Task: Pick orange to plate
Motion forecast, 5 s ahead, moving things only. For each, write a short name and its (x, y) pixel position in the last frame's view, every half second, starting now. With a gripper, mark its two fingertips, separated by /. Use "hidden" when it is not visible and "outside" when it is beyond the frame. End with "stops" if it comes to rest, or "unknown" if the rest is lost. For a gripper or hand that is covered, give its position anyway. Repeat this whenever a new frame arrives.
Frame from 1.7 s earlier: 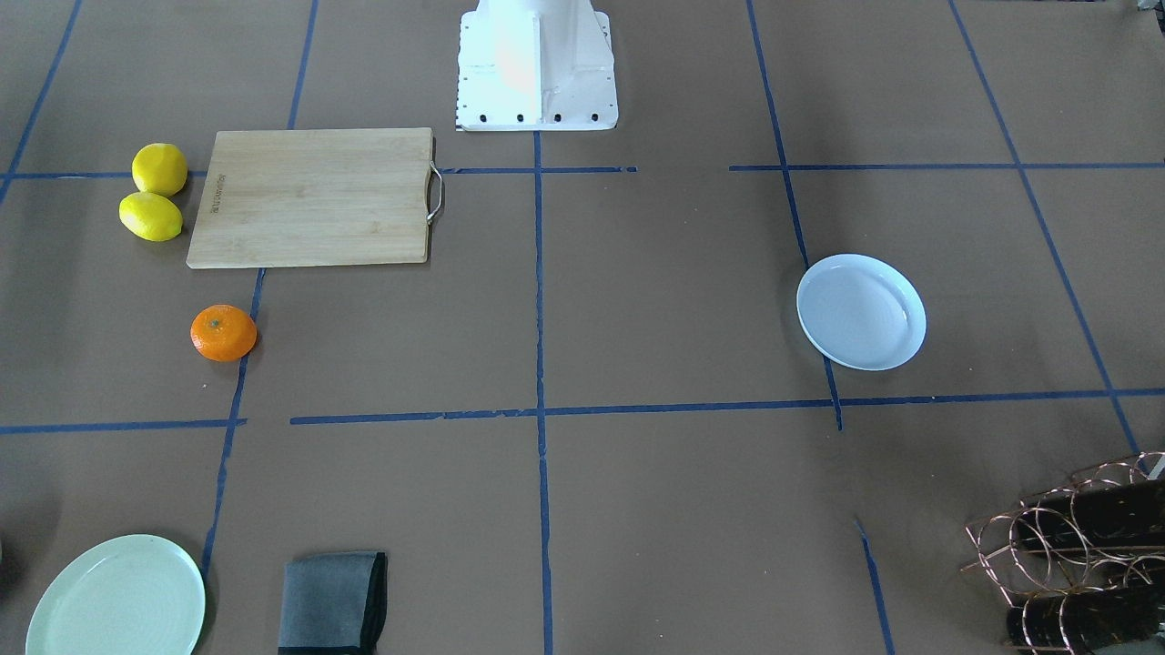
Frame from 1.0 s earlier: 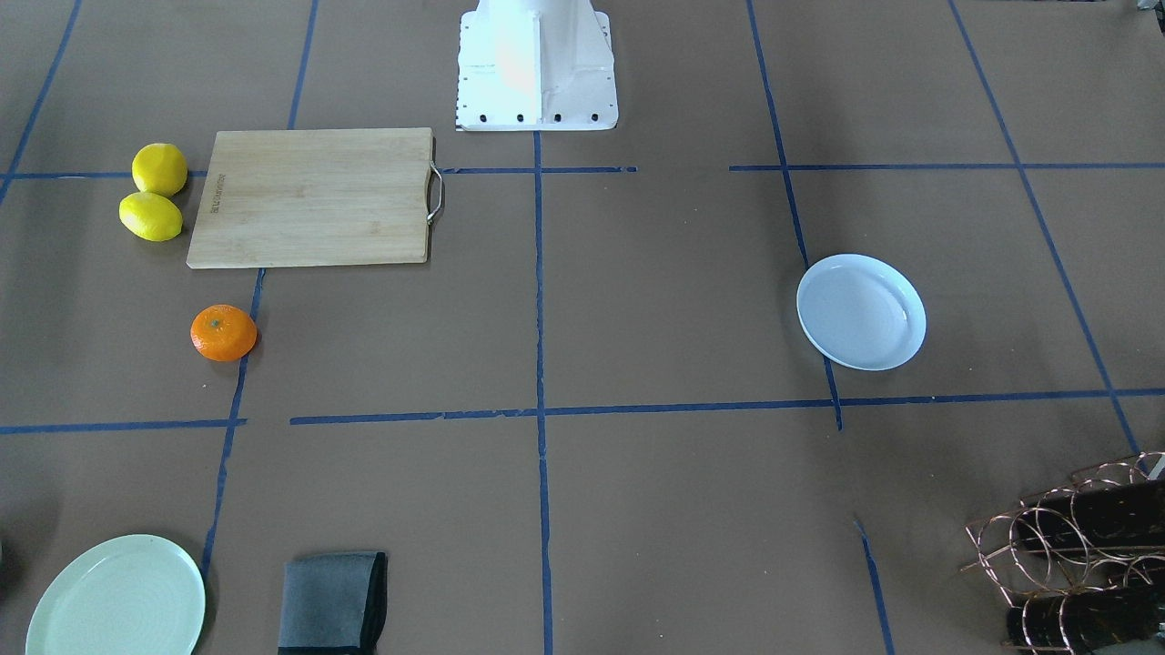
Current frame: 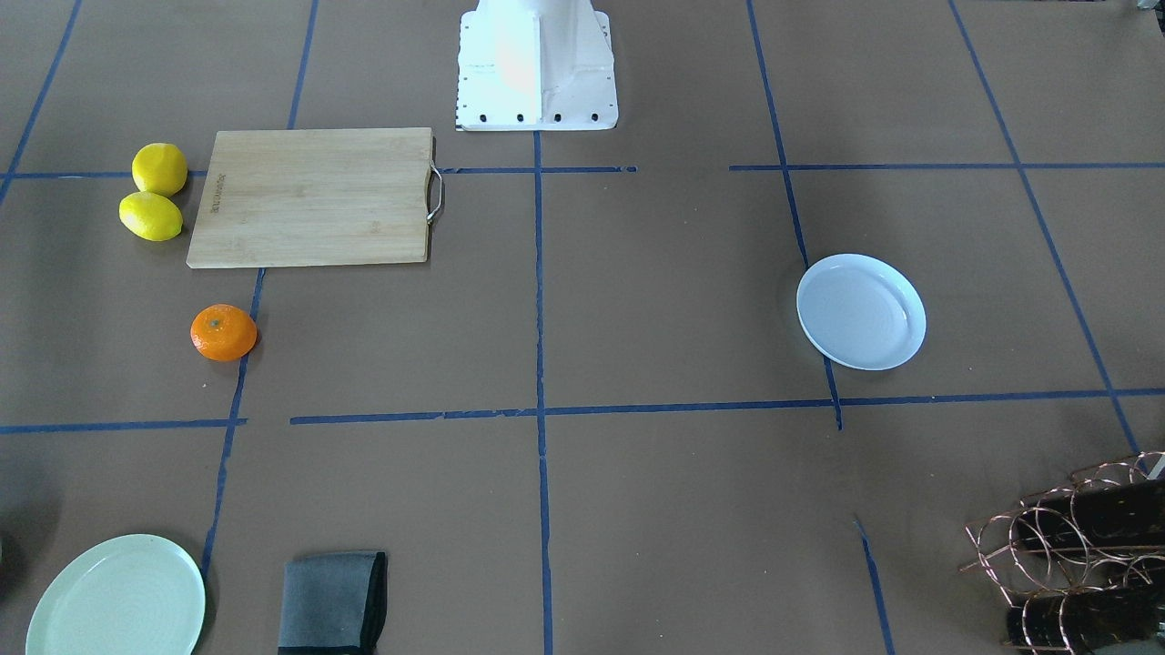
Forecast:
pale blue plate: (861, 311) (861, 311) (861, 311) (861, 311) (860, 311) (860, 310) (808, 318) (678, 322) (555, 315) (540, 313) (539, 313)
robot's left gripper: outside outside/(1139, 244) (1073, 306)/(1006, 294) (965, 314)/(920, 311) (940, 313)/(900, 310) (912, 313)/(910, 312) (875, 311)/(873, 310) (738, 332)/(737, 331) (605, 311)/(604, 311) (605, 311)/(591, 311) (679, 306)/(622, 296)

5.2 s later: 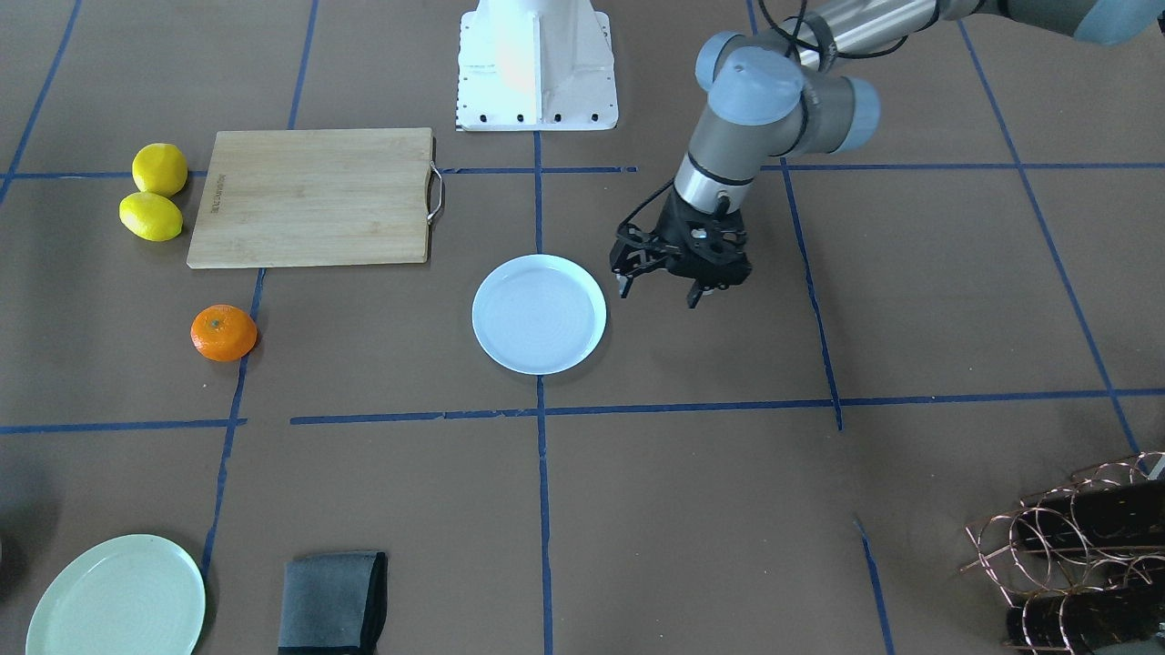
orange: (224, 333) (224, 333) (224, 333) (224, 333) (224, 333) (224, 333) (224, 333) (224, 333) (302, 333) (420, 325) (537, 314)
robot's left gripper: (778, 300)/(710, 287) (1049, 299)/(968, 283) outside/(1150, 240) outside outside stops
robot's right gripper: outside outside (9, 322)/outside (100, 329)/(12, 357) (219, 343)/(142, 363) (248, 340)/(176, 357) (258, 333)/(188, 350) (260, 335)/(196, 351) (318, 335)/(264, 350) (478, 324)/(424, 334) (565, 322)/(515, 327)

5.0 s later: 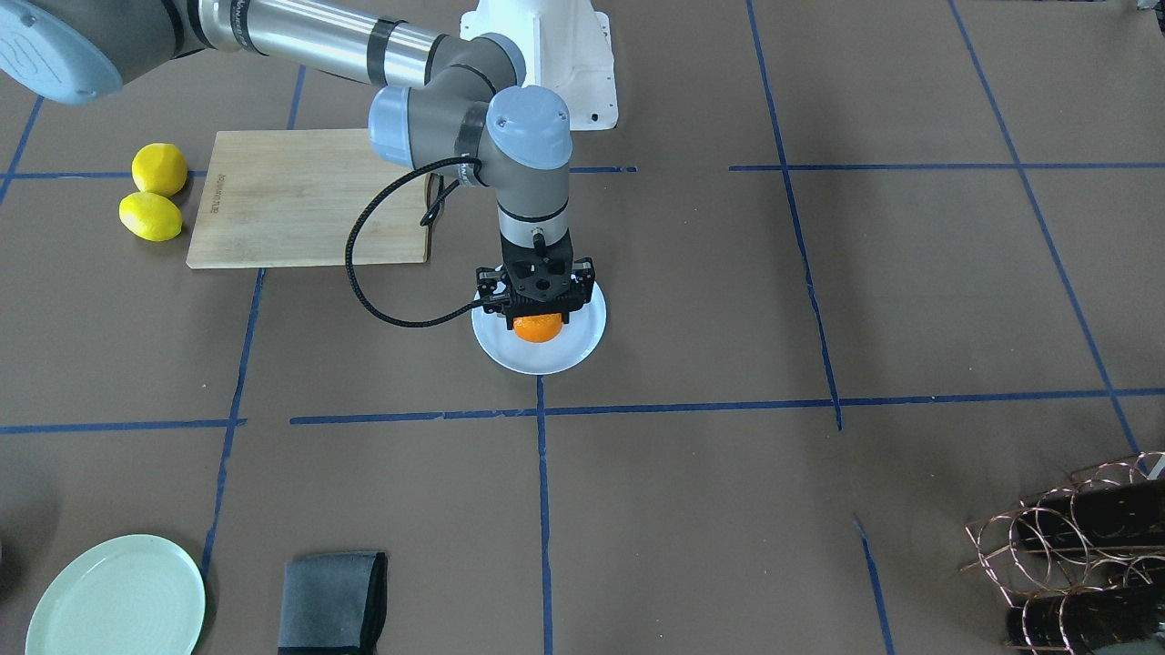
robot's right gripper: (564, 322)/(514, 328) (570, 316)/(521, 321) (576, 316)/(511, 324) (449, 357)/(370, 377) (112, 387)/(10, 428) outside outside outside outside stops

